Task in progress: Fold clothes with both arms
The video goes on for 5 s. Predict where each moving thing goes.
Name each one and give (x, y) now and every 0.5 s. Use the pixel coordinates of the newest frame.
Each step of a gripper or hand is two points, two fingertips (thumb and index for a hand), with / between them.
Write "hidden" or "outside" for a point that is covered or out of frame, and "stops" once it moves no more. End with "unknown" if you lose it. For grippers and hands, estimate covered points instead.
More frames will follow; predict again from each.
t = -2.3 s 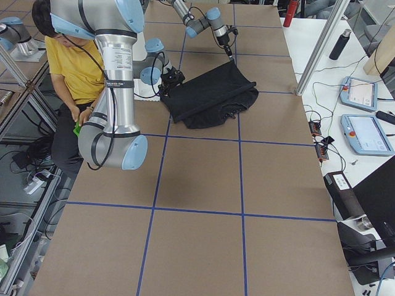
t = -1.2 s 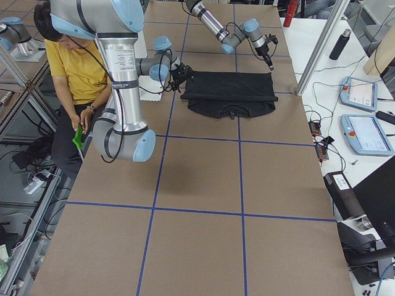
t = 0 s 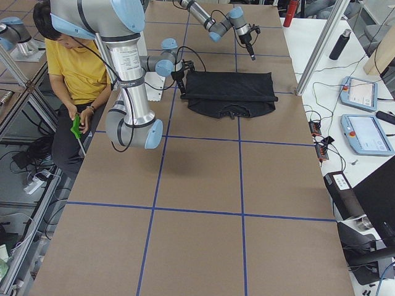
hand on the left: (76, 116)/(73, 120) (78, 122)/(74, 127) (79, 123)/(75, 128) (79, 124)/(76, 128) (78, 119)/(75, 123) (78, 115)/(75, 119) (78, 114)/(75, 119) (78, 117)/(74, 122) (78, 113)/(74, 117) (78, 108)/(74, 113) (80, 106)/(75, 111)
robot's right gripper: (181, 91)/(184, 97) (183, 94)/(186, 99) (184, 94)/(186, 99) (185, 96)/(186, 98) (187, 96)/(187, 96) (184, 102)/(184, 102) (180, 103)/(180, 103) (183, 99)/(182, 104) (187, 98)/(183, 104) (189, 100)/(183, 106) (189, 102)/(182, 108)

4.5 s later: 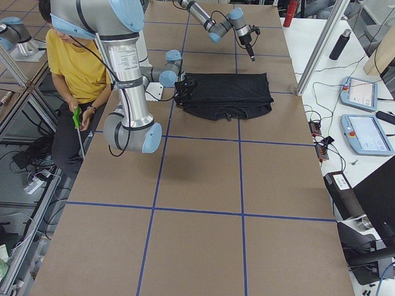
hand on the right: (82, 122)/(80, 129) (79, 121)/(79, 128) (75, 119)/(77, 126) (74, 118)/(76, 125) (73, 118)/(75, 125) (73, 116)/(75, 125) (72, 115)/(75, 124) (70, 114)/(74, 124) (72, 116)/(75, 125) (75, 120)/(78, 128) (78, 122)/(80, 130)
robot's left gripper: (252, 59)/(253, 62) (252, 59)/(253, 62) (252, 59)/(253, 62) (252, 59)/(253, 62) (252, 59)/(253, 62) (251, 59)/(253, 61) (234, 58)/(236, 58) (206, 61)/(209, 61) (189, 71)/(193, 70) (182, 73)/(186, 73) (183, 74)/(184, 74)

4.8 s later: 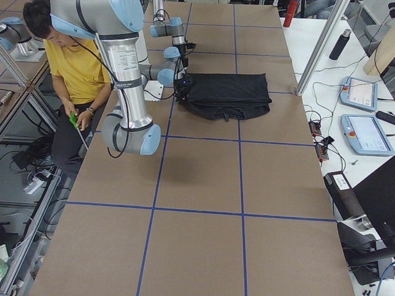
black T-shirt: (225, 96) (224, 95) (223, 95) (226, 94) (232, 92) (235, 92) (237, 93) stops
green-handled reacher tool: (78, 129) (78, 131) (79, 133) (79, 135) (79, 136) (79, 136) (78, 134) (78, 132) (77, 135) (77, 140) (70, 155)
hand on the left: (77, 114)/(70, 118) (77, 117)/(71, 121) (78, 120)/(72, 123) (78, 122)/(73, 126) (77, 123)/(73, 127) (77, 123)/(72, 127) (77, 121)/(72, 124) (77, 119)/(71, 122) (78, 123)/(71, 126) (78, 128)/(72, 130) outside
robot's left gripper: (182, 74)/(185, 74) (183, 74)/(183, 74) (182, 70)/(182, 70) (189, 56)/(189, 56) (221, 55)/(221, 55) (243, 62)/(243, 62) (258, 60)/(261, 61) (260, 55)/(266, 56) (255, 45)/(256, 49) (249, 21)/(245, 26) (242, 1)/(238, 6)
robot's right gripper: (186, 101)/(185, 101) (186, 101)/(185, 101) (185, 97)/(184, 98) (188, 87)/(187, 87) (220, 88)/(219, 88) (250, 92)/(249, 93) (274, 91)/(268, 96) (282, 85)/(272, 94) (288, 95)/(280, 106) (268, 131)/(267, 145) (246, 165)/(247, 183)

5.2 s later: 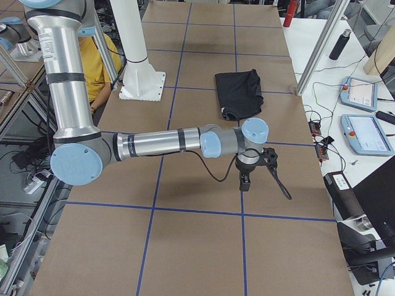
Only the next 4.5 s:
green-handled reacher tool: (66, 162) (57, 191) (54, 194) stops
robot's right gripper: (239, 170)/(241, 189) (236, 168)/(237, 188) (235, 168)/(237, 188) (234, 168)/(236, 188) (233, 165)/(236, 185) (234, 160)/(238, 179) (234, 159)/(237, 178) stops

